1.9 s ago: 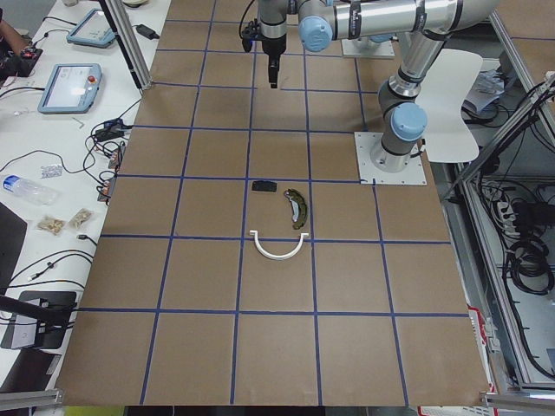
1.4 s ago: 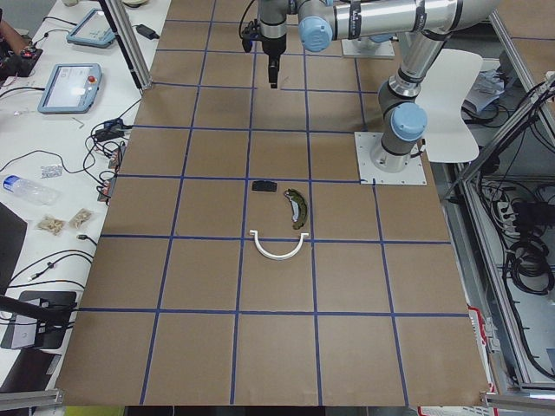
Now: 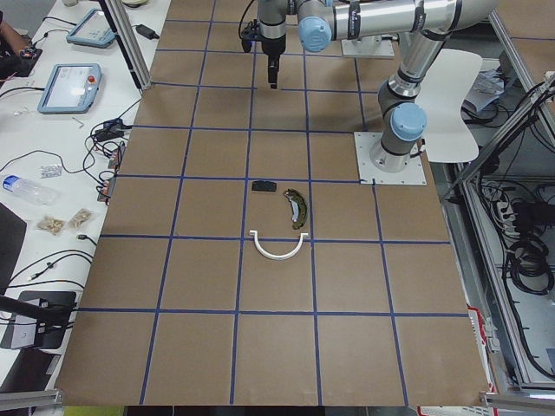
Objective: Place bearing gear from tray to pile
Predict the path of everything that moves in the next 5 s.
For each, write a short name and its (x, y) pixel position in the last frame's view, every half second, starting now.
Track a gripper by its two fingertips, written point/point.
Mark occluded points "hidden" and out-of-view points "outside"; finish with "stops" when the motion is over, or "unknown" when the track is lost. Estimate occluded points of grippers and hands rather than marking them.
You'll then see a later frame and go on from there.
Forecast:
robot's right gripper: outside outside outside outside outside outside outside outside outside (253, 20)/(253, 16) (260, 65)/(260, 62)

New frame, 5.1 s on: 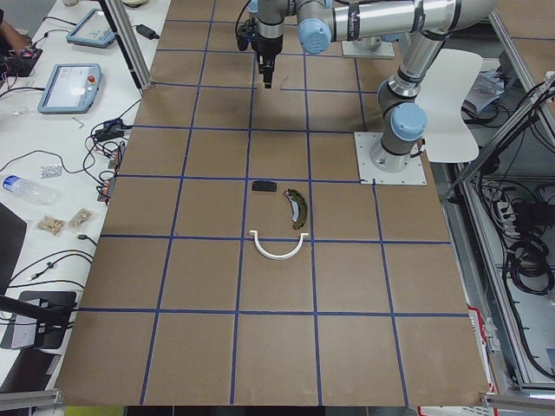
small black bearing gear: hidden hidden (267, 94) (267, 94) (267, 94) (267, 94) (267, 94) (267, 94) (265, 93) (255, 92) (241, 107)
robot's left gripper: (268, 89)/(271, 71) (269, 92)/(271, 74) (271, 94)/(273, 77) (269, 93)/(272, 77) (266, 87)/(270, 72) (264, 90)/(269, 76) (265, 96)/(269, 85) (264, 99)/(268, 89) (266, 97)/(267, 93) (258, 94)/(260, 91) (236, 102)/(237, 98)
robot's right gripper: (262, 73)/(262, 69) (269, 93)/(269, 89) (259, 75)/(259, 64) (251, 19)/(246, 9) outside outside outside outside stops

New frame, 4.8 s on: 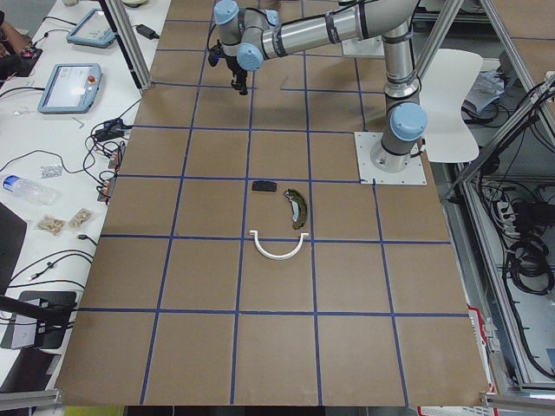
small black bearing gear: (244, 92) (237, 132) (240, 173) (261, 215) (266, 221) (271, 222) stops
small black bearing gear: hidden hidden hidden hidden (247, 23) (255, 52) hidden hidden hidden hidden (258, 118)
robot's left gripper: (244, 95)/(245, 92) (229, 127)/(231, 123) (242, 181)/(243, 176) (264, 216)/(264, 210) (268, 223)/(268, 218) (271, 223)/(271, 217) (269, 227)/(269, 210) (256, 209)/(259, 187) (233, 154)/(238, 135) (237, 120)/(238, 104) (245, 117)/(247, 101)
robot's right gripper: outside outside outside outside (251, 10)/(250, 6) (254, 58)/(254, 54) (268, 93)/(268, 89) (259, 71)/(260, 62) (260, 10)/outside outside outside

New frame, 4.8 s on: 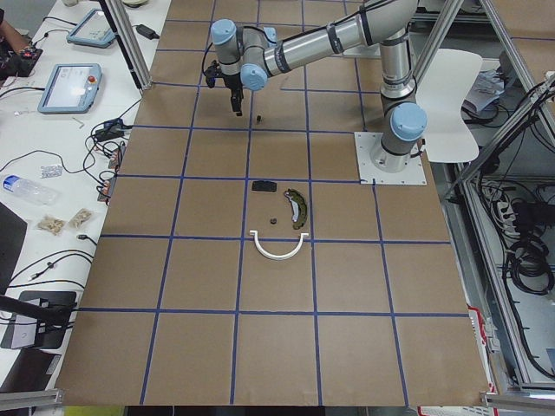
small black bearing gear: (258, 118) (258, 118) (258, 118) (258, 118) (257, 117) (249, 115) (253, 149) (257, 183) (261, 208) (264, 211) (266, 213)
robot's left gripper: (241, 116)/(242, 100) (252, 121)/(254, 106) (259, 125)/(260, 111) (259, 124)/(260, 112) (260, 121)/(260, 117) (249, 117)/(250, 112) (243, 151)/(244, 146) (257, 193)/(258, 188) (264, 212)/(265, 206) (268, 214)/(268, 208) (269, 217)/(270, 211)

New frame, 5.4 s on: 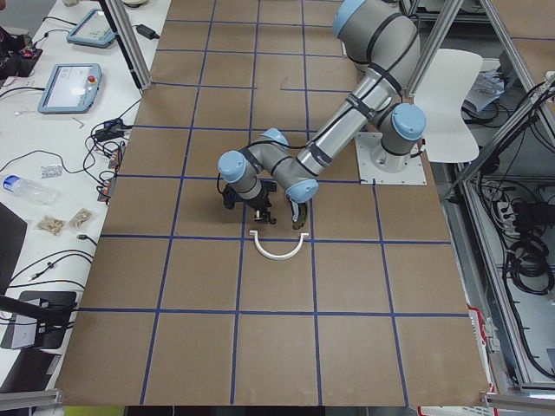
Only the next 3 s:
robot's left gripper: (269, 220)/(270, 208) (266, 216)/(266, 196) (247, 176)/(248, 154) (240, 123)/(243, 104) (251, 85)/(252, 67) (256, 74)/(258, 56) (258, 74)/(260, 56)

